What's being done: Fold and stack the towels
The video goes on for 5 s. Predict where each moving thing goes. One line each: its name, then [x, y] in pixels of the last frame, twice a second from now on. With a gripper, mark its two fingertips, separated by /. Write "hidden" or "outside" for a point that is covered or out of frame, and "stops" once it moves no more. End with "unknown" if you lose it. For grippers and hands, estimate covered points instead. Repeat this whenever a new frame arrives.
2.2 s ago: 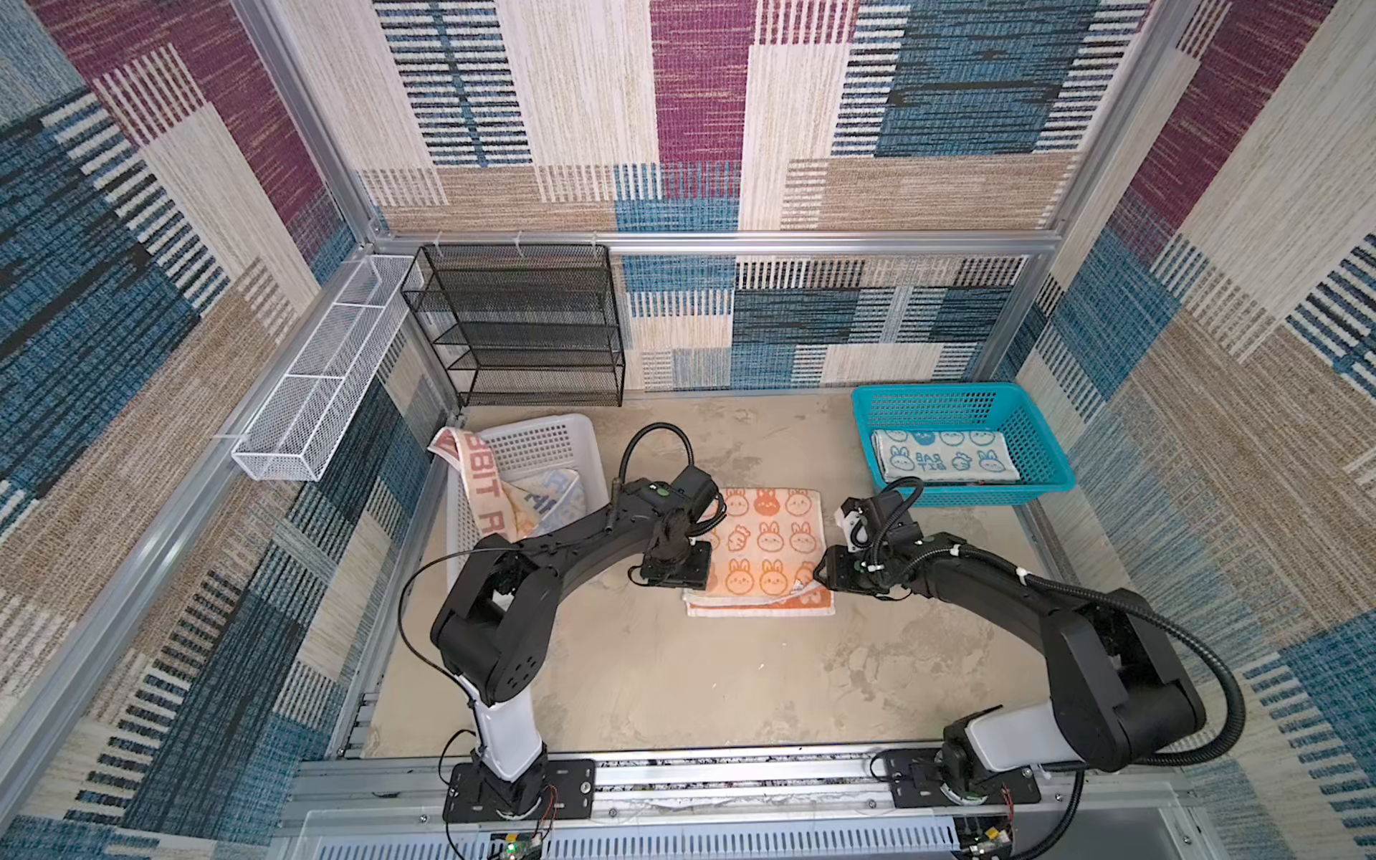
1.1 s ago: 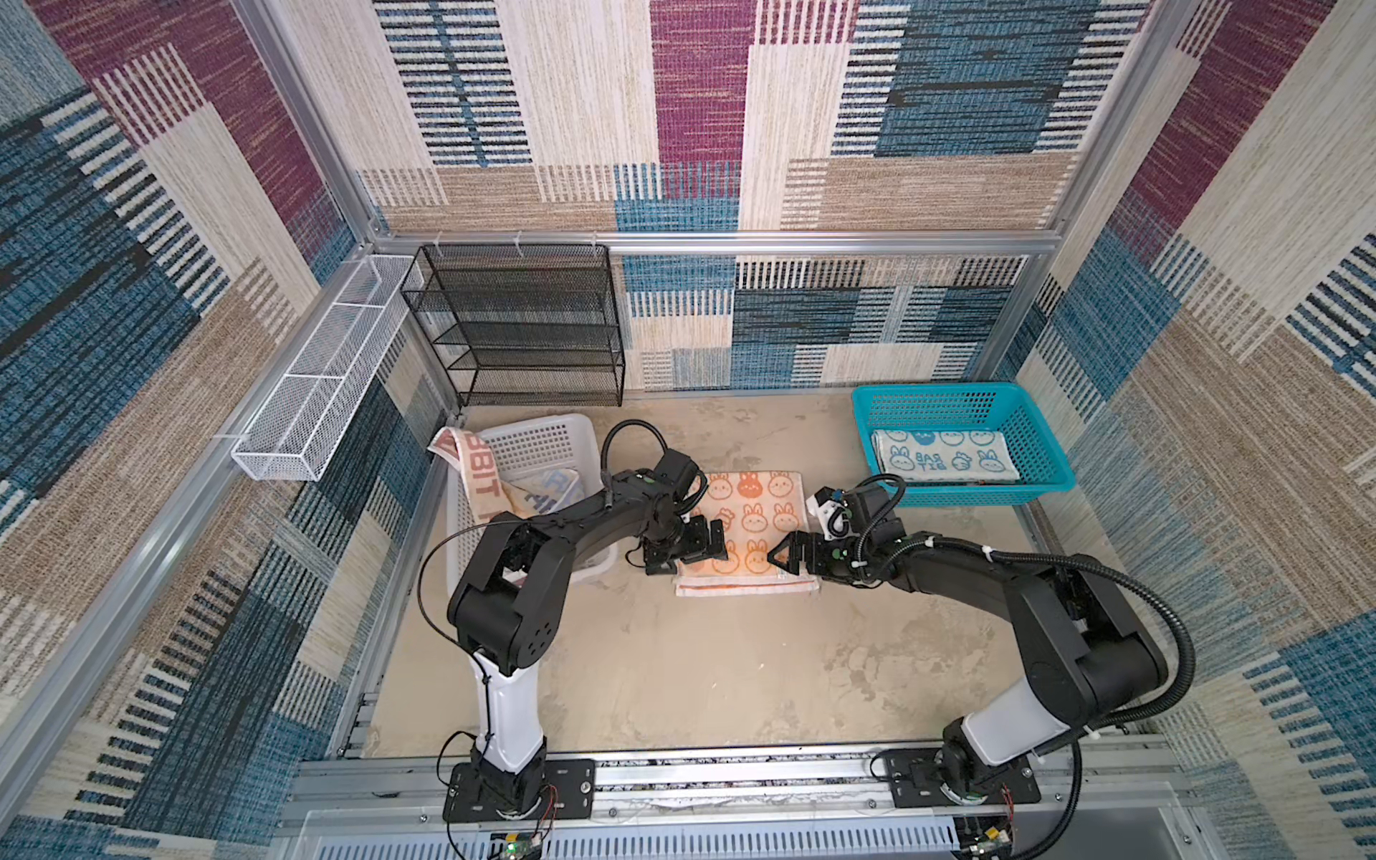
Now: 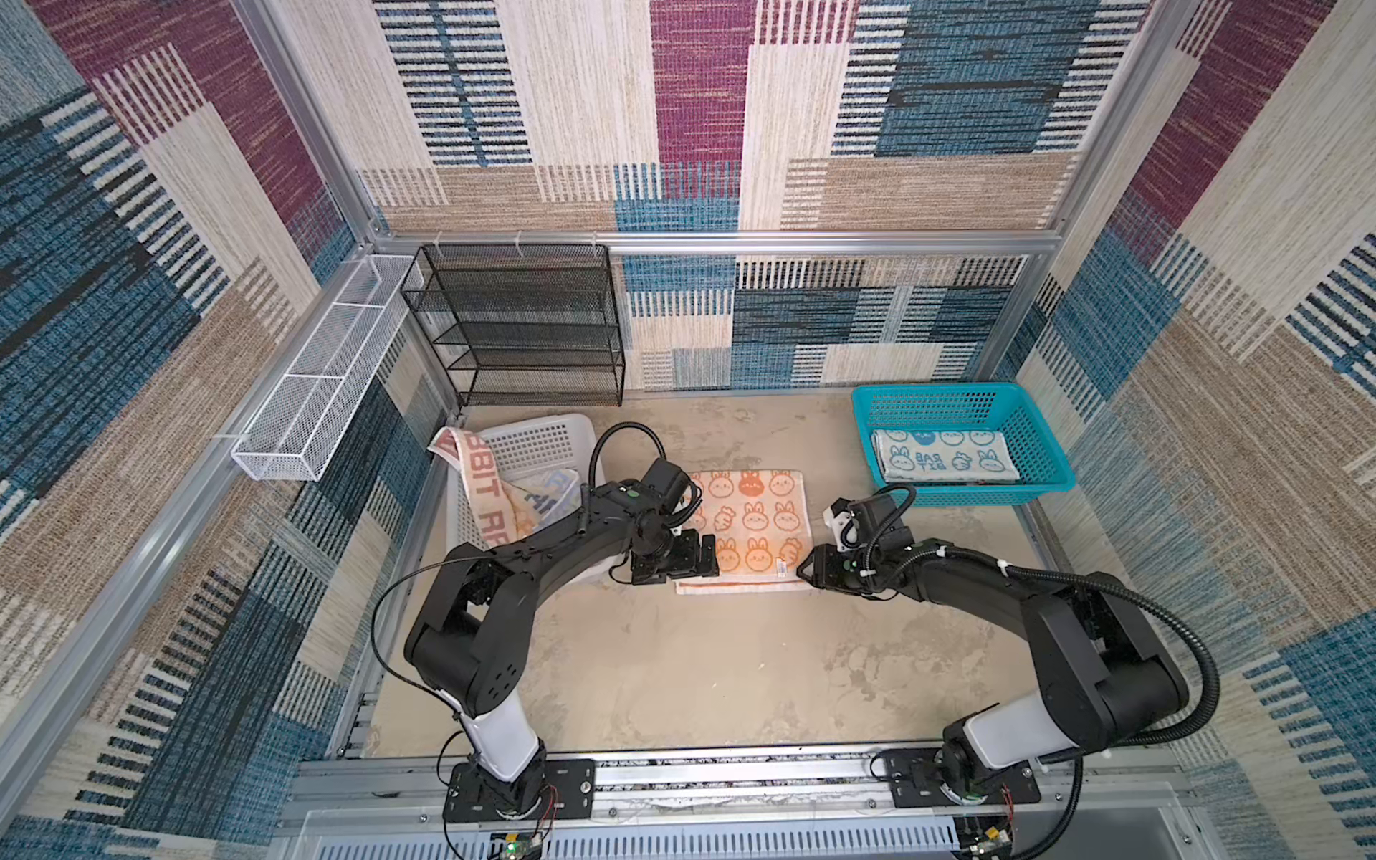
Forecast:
robot's left gripper: [667, 580]/[718, 573] [666, 583]/[716, 576] [662, 588]/[703, 584] [667, 584]/[690, 582] [672, 581]/[679, 580] [671, 570]/[674, 570] [673, 562]/[675, 562] [673, 580]/[675, 580] [677, 567]/[680, 567] [675, 571]/[677, 571] [676, 588]/[679, 588]

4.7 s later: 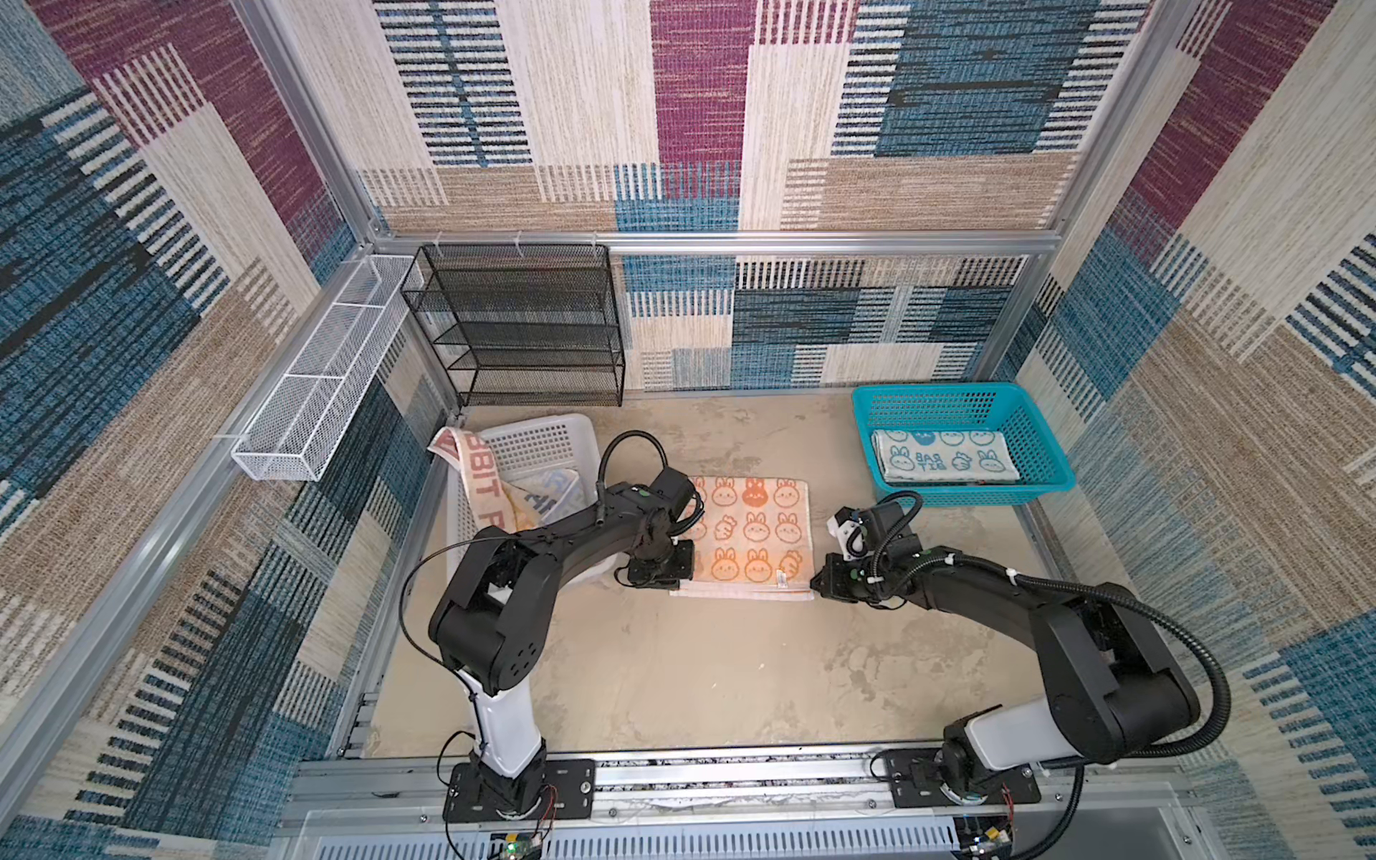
robot's left gripper: [675, 586]/[677, 586] [670, 586]/[686, 585] [665, 546]/[715, 543] [676, 496]/[721, 479] [679, 485]/[718, 463] [675, 481]/[718, 464] [656, 455]/[705, 455] [662, 470]/[710, 469] [657, 480]/[704, 476] [661, 479]/[708, 475] [655, 483]/[694, 480]
robot's right gripper: [811, 584]/[812, 585] [808, 581]/[812, 582] [783, 524]/[823, 531] [760, 452]/[793, 466] [756, 466]/[784, 484] [763, 459]/[793, 473] [787, 461]/[817, 465] [789, 476]/[806, 476] stops

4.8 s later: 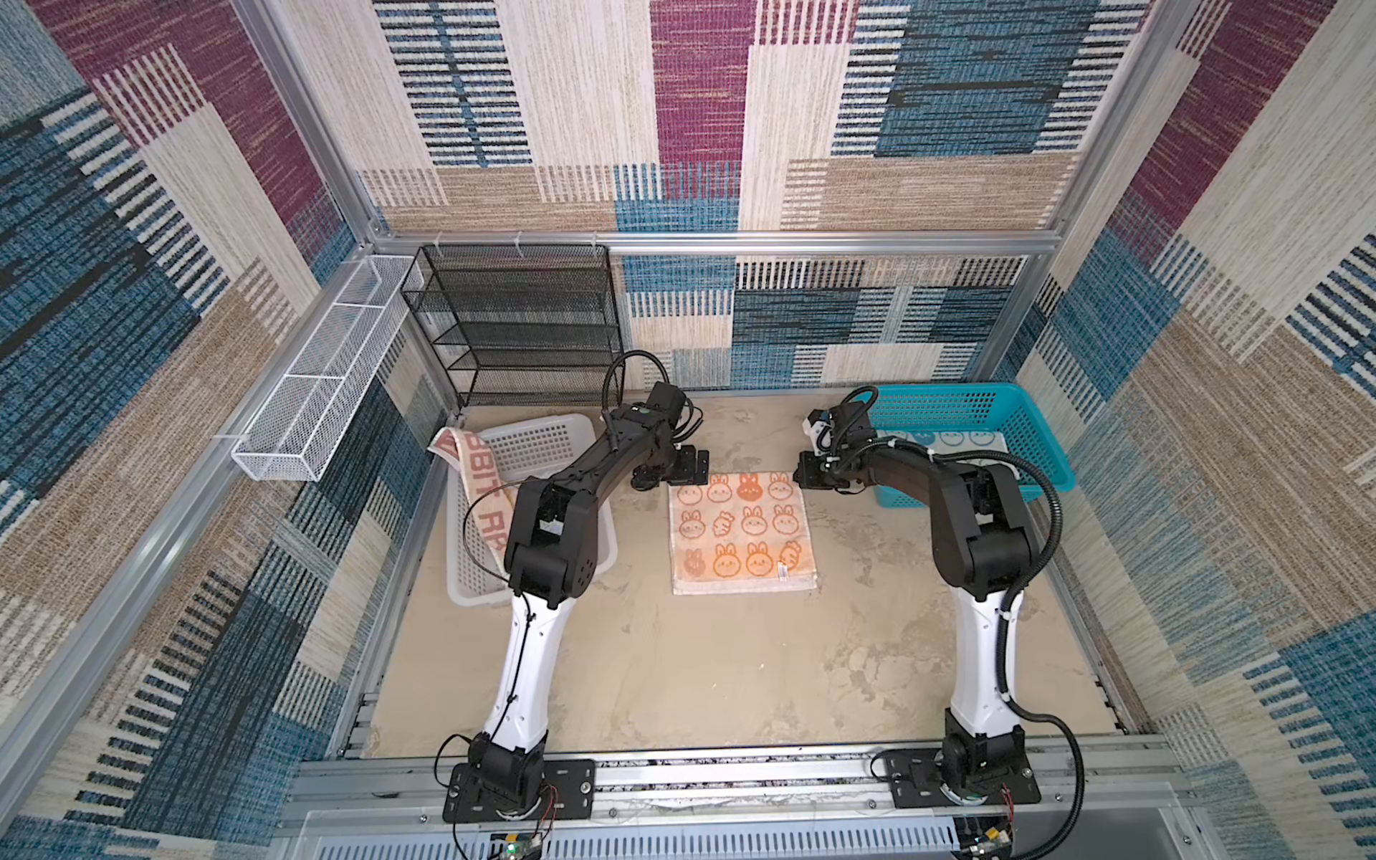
orange bunny-print towel: [742, 533] [742, 533] [740, 531] [738, 528] [735, 525] [735, 537] [735, 562] [744, 538] [748, 553] stops
robot's left gripper: [660, 483]/[705, 480] [662, 482]/[692, 479] [665, 485]/[681, 484] [672, 485]/[674, 485] [674, 465]/[675, 465] [666, 486]/[667, 486] [665, 556]/[666, 556] [677, 509]/[678, 509] [677, 538]/[678, 538] [680, 525]/[682, 525] [677, 546]/[678, 546]
robot's right gripper: [794, 478]/[797, 478] [795, 478]/[797, 478] [795, 477]/[797, 477] [796, 477]/[797, 477] [802, 472]/[803, 473] [804, 499]/[805, 499] [802, 557]/[804, 557] [812, 506]/[813, 506] [819, 545]/[821, 545] [821, 527]/[822, 527] [812, 546]/[813, 546]

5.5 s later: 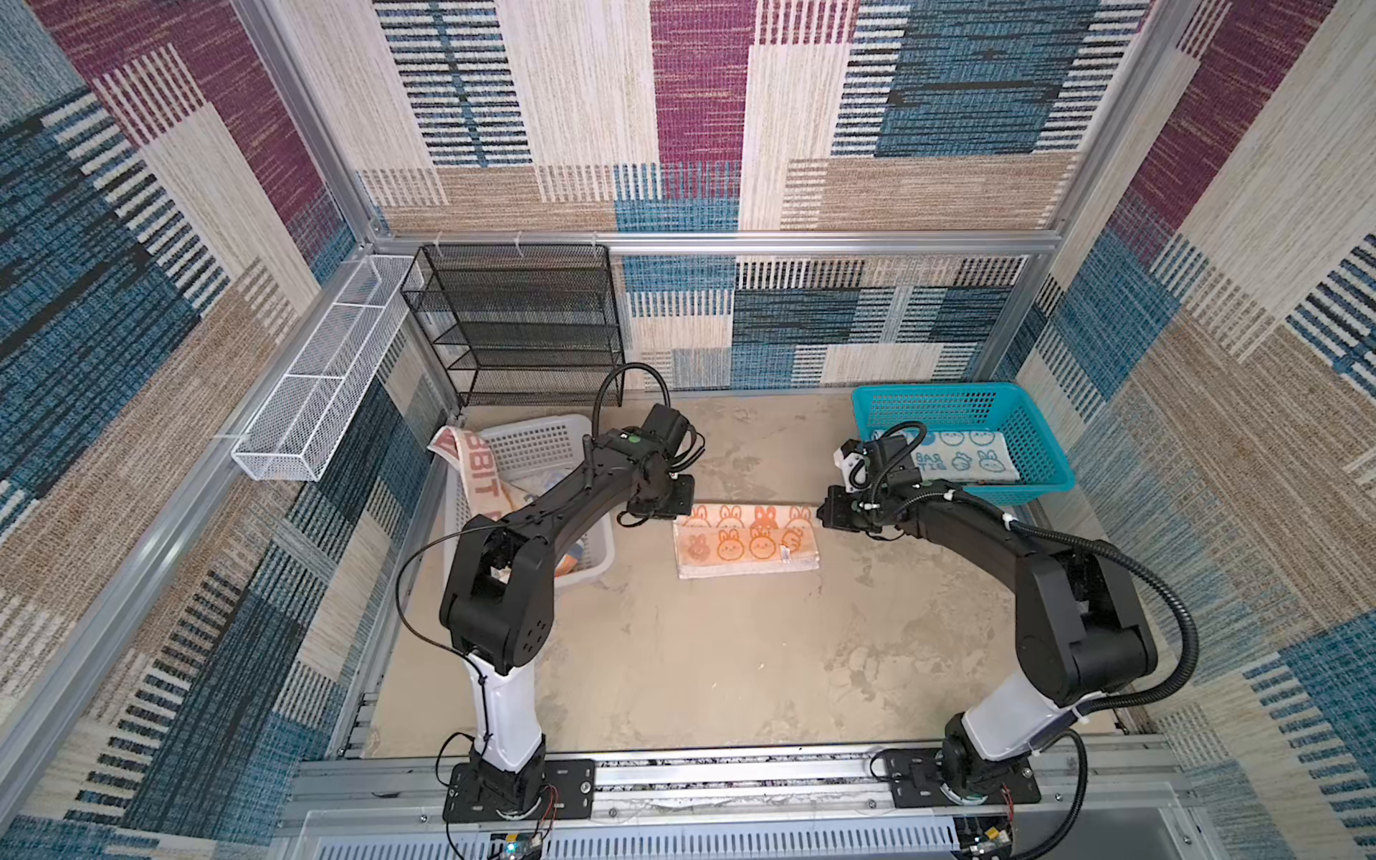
robot's left gripper: [675, 512]/[677, 512] [674, 549]/[676, 549] [679, 505]/[680, 505] [677, 545]/[678, 545] [681, 563]/[683, 563] [669, 559]/[703, 562] [684, 573]/[732, 568] stops
robot's right gripper: [818, 514]/[819, 514] [813, 551]/[814, 551] [815, 499]/[816, 499] [819, 548]/[820, 548] [815, 555]/[816, 555] [808, 534]/[824, 537] [776, 546]/[812, 552] [774, 544]/[812, 551] [790, 543]/[832, 549] [774, 547]/[802, 549] [782, 552]/[800, 555]

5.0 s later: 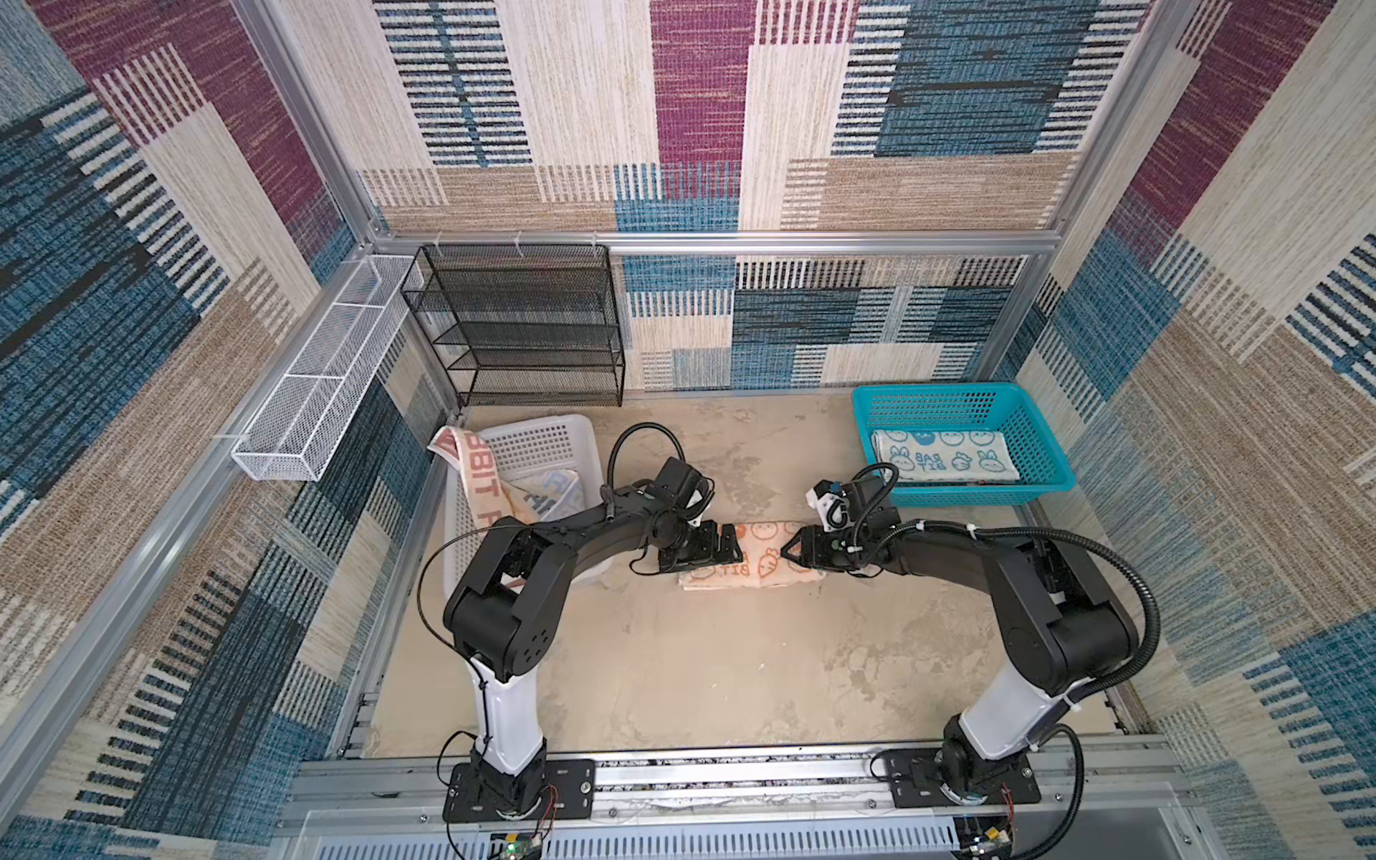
orange bunny-print towel: [750, 555] [750, 557] [773, 502] [815, 454] [860, 439] [879, 441] [893, 441] [907, 441] [927, 456] stops
robot's left gripper: [692, 571]/[737, 564] [691, 571]/[736, 564] [696, 540]/[741, 532] [724, 469]/[769, 461] [729, 467]/[773, 458] [731, 466]/[775, 457] [744, 449]/[789, 440] [751, 452]/[796, 443] stops
robot's right gripper: [782, 552]/[800, 555] [792, 560]/[800, 561] [803, 492]/[806, 493] [845, 429]/[850, 429] [889, 419]/[893, 419] [928, 428]/[932, 428] [946, 433]/[950, 433] [953, 428]/[957, 427] [962, 437]/[966, 436] [969, 424]/[973, 423] [974, 434]/[978, 433]

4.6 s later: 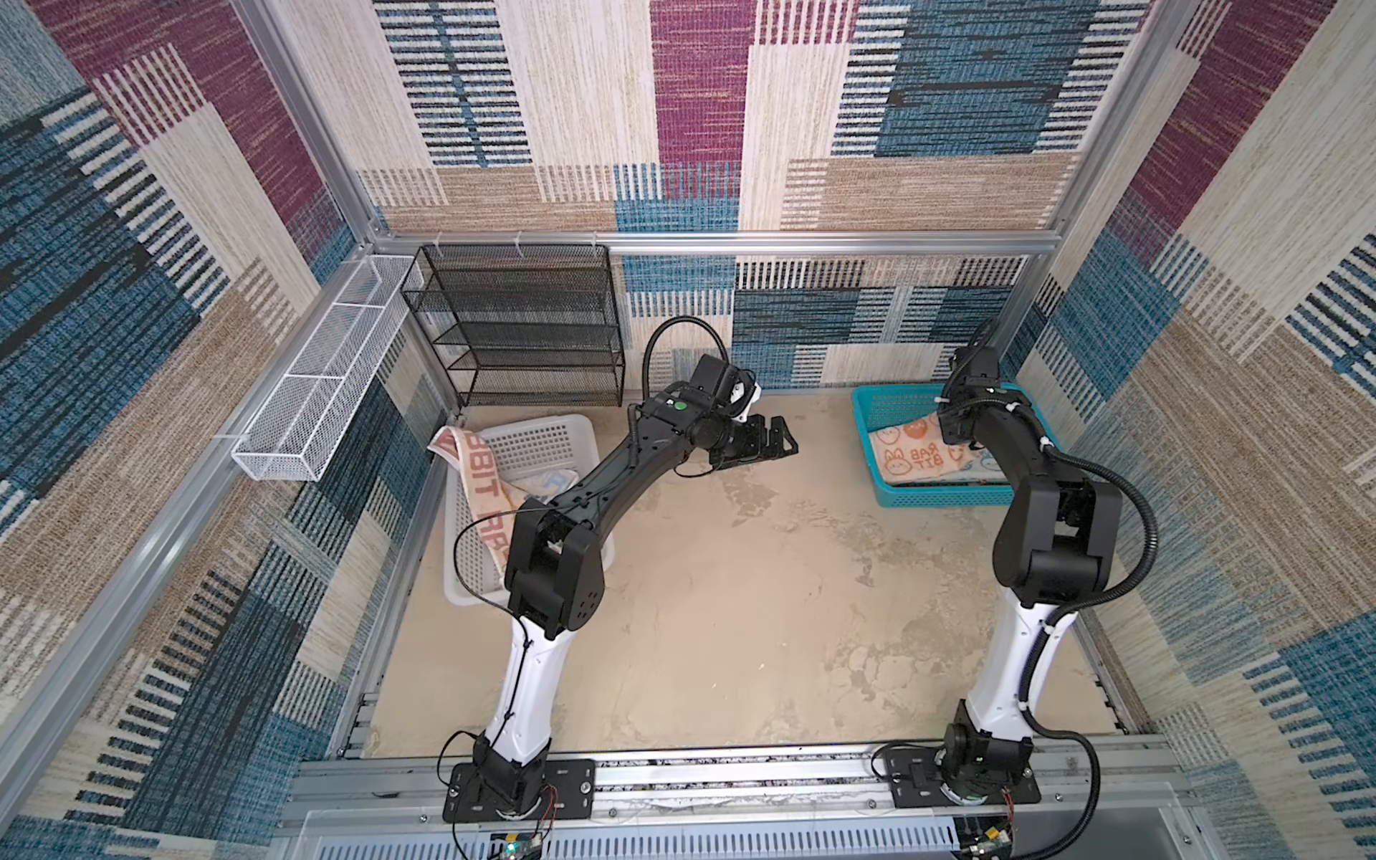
multicolour towel with RABBIT lettering: [512, 505] [512, 505] [512, 505] [512, 505] [512, 505] [512, 505] [512, 505] [510, 512] [507, 509] [574, 482] [667, 473]
robot's left gripper: [754, 458]/[798, 449] [755, 461]/[799, 453] [754, 466]/[798, 457] [753, 461]/[799, 454] [696, 447]/[751, 448] [550, 498]/[609, 488] [535, 545]/[587, 527] [553, 558]/[580, 550] [569, 522]/[571, 522] [605, 425]/[607, 425] [782, 392]/[784, 393]
robot's right gripper: [974, 426]/[978, 425] [974, 440]/[978, 439] [965, 445]/[995, 439] [966, 414]/[1025, 412] [923, 398]/[979, 411] [742, 438]/[790, 429] [658, 481]/[702, 454] [651, 490]/[694, 460] [666, 473]/[714, 447] [691, 440]/[746, 421] [805, 425]/[865, 421]

